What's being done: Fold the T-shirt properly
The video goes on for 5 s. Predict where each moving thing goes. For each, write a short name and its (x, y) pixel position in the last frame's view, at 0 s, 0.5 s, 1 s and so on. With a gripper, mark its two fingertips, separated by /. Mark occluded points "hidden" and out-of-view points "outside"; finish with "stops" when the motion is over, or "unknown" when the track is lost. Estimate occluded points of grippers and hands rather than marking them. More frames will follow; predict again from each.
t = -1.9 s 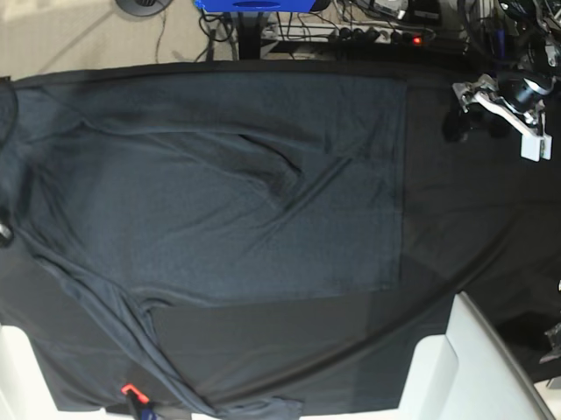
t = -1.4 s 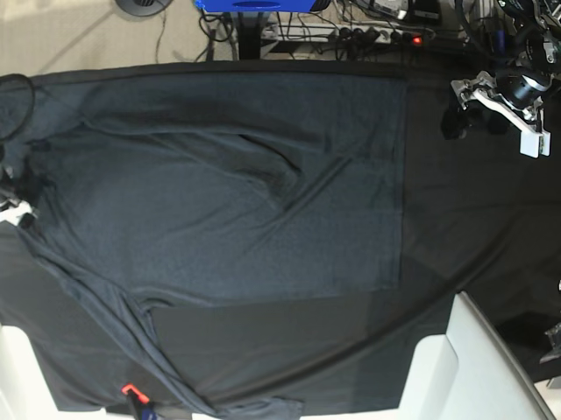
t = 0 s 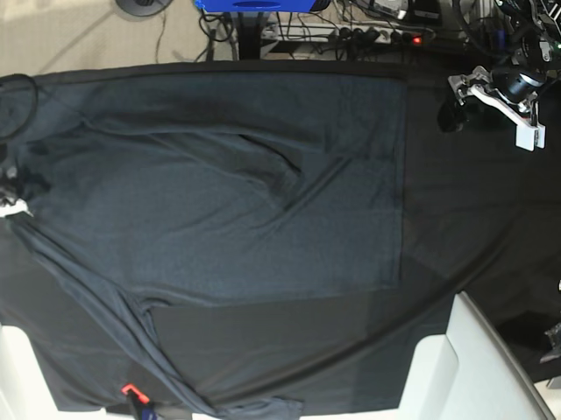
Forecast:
robot's left gripper: (487, 124)/(448, 129) (487, 124)/(448, 130) (487, 125)/(448, 131) (487, 125)/(448, 131) (487, 125)/(447, 130) (488, 124)/(449, 130) (488, 125)/(449, 131) (487, 126)/(448, 131) (462, 190)/(419, 190) (407, 209)/(382, 209) (388, 203)/(385, 203)
robot's right gripper: (10, 217)/(9, 216) (8, 212)/(7, 212) outside (4, 170)/(3, 169) (29, 233)/(8, 224) (59, 244)/(35, 239) (60, 239)/(37, 233) (45, 247)/(44, 247) (36, 250)/(35, 249) stops

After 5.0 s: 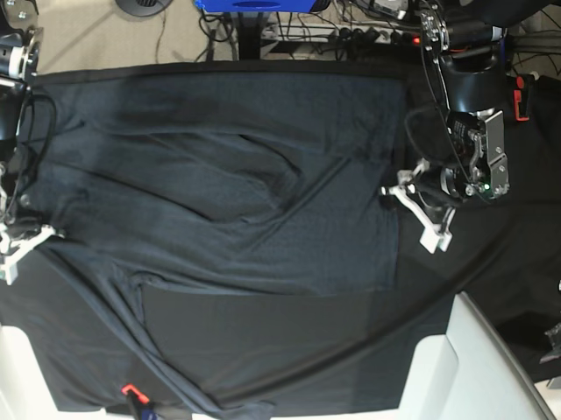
robot's left gripper: (388, 203)/(385, 203) (393, 189)/(392, 189) (399, 167)/(398, 167) (428, 180)/(405, 176) (453, 211)/(433, 215) (412, 233)/(393, 237) (405, 239)/(393, 243) (397, 251)/(396, 251) (402, 288)/(401, 288) (405, 298)/(404, 298) (406, 305)/(405, 305)
robot's right gripper: (36, 249)/(35, 249) (36, 249)/(35, 249) (36, 249)/(35, 249) (36, 249)/(35, 248) (37, 249)/(36, 249) (37, 249)/(36, 249) (36, 249)/(36, 249) (36, 250)/(36, 250) (32, 270)/(32, 270) (28, 285)/(28, 285) (28, 288)/(27, 288)

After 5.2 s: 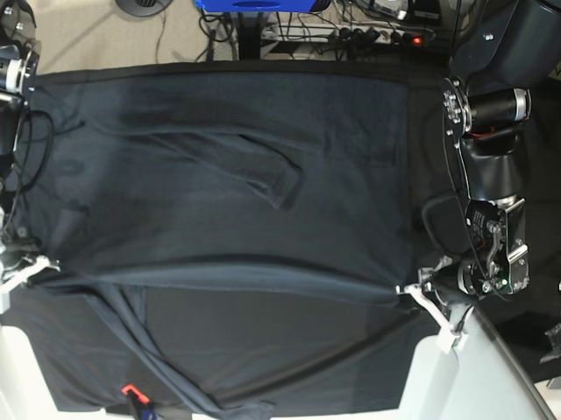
dark blue long-sleeved T-shirt: (203, 189) (202, 186) (200, 183) (196, 179) (193, 175) (189, 169) (188, 164) (187, 161) (186, 160) stops
robot's left gripper: (406, 304)/(405, 304) (405, 294)/(404, 294) (403, 264)/(402, 264) (401, 250)/(400, 250) (400, 227)/(399, 227) (399, 205)/(398, 205) (415, 199)/(414, 199) (410, 187)/(409, 187) (411, 180)/(410, 180) (413, 174)/(412, 174) (410, 162)/(409, 161)
robot's right gripper: (29, 289)/(28, 289) (36, 289)/(36, 289) (44, 278)/(44, 278) (33, 258)/(32, 258) (36, 234)/(35, 233) (24, 212)/(23, 212) (24, 203)/(24, 202) (24, 187)/(23, 187) (25, 185)/(24, 185) (12, 172)/(12, 172) (15, 168)/(14, 168)

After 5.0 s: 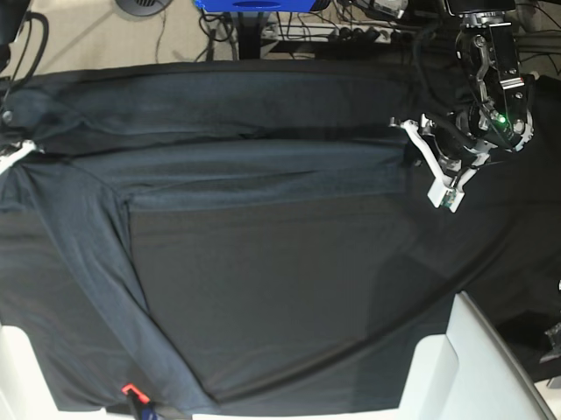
robot's left gripper: (410, 161)/(409, 161) (408, 158)/(407, 158) (408, 154)/(407, 153) (408, 148)/(407, 148) (408, 147)/(407, 147) (408, 149)/(407, 148) (444, 169)/(403, 158) (441, 166)/(400, 156) stops
robot's right gripper: (14, 168)/(13, 168) (12, 164)/(12, 164) (12, 164)/(12, 164) (12, 164)/(12, 164) (12, 164)/(12, 164) (12, 164)/(12, 164) (12, 164)/(12, 164) (22, 168)/outside (4, 199)/(3, 198) (7, 202)/(7, 202) (6, 207)/(6, 207)

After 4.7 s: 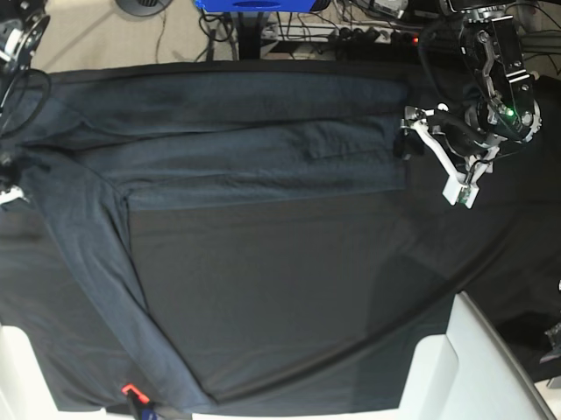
robot's left gripper: (441, 166)/(400, 156) (441, 165)/(400, 155) (441, 165)/(400, 155) (456, 147)/(416, 140) (452, 149)/(412, 139) stops
robot's right gripper: (8, 204)/(8, 203) (7, 206)/(7, 206) (48, 256)/(48, 256) (83, 296)/(56, 284) (95, 271)/(68, 261) (71, 260)/(43, 249) (60, 253)/(60, 253) (67, 244)/(67, 244) (77, 209)/(77, 209) (85, 170)/(85, 170) (76, 137)/(76, 136)

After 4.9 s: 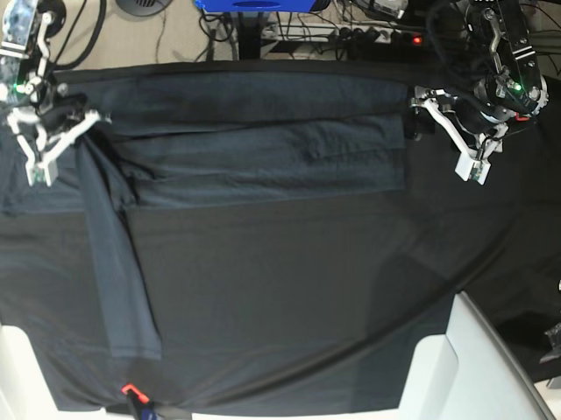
dark blue long-sleeved T-shirt: (188, 150) (188, 149) (188, 149) (188, 149) (188, 149) (193, 146) (196, 144) stops
robot's left gripper: (451, 148)/(411, 138) (451, 148)/(411, 137) (453, 146)/(413, 136) (450, 119)/(410, 108) (450, 117)/(410, 107) (478, 124)/(439, 115) (491, 131)/(451, 121) (491, 131)/(451, 122) (497, 121)/(458, 111) (537, 79)/(501, 78) (537, 80)/(500, 79)
robot's right gripper: (75, 147)/(75, 147) (88, 129)/(87, 129) (82, 229)/(64, 225) (102, 257)/(87, 252) (102, 257)/(102, 257) (139, 225)/(138, 225) (228, 170)/(227, 170) (259, 137)/(258, 138) (240, 193)/(218, 201) (224, 233)/(205, 237) (212, 235)/(211, 235)

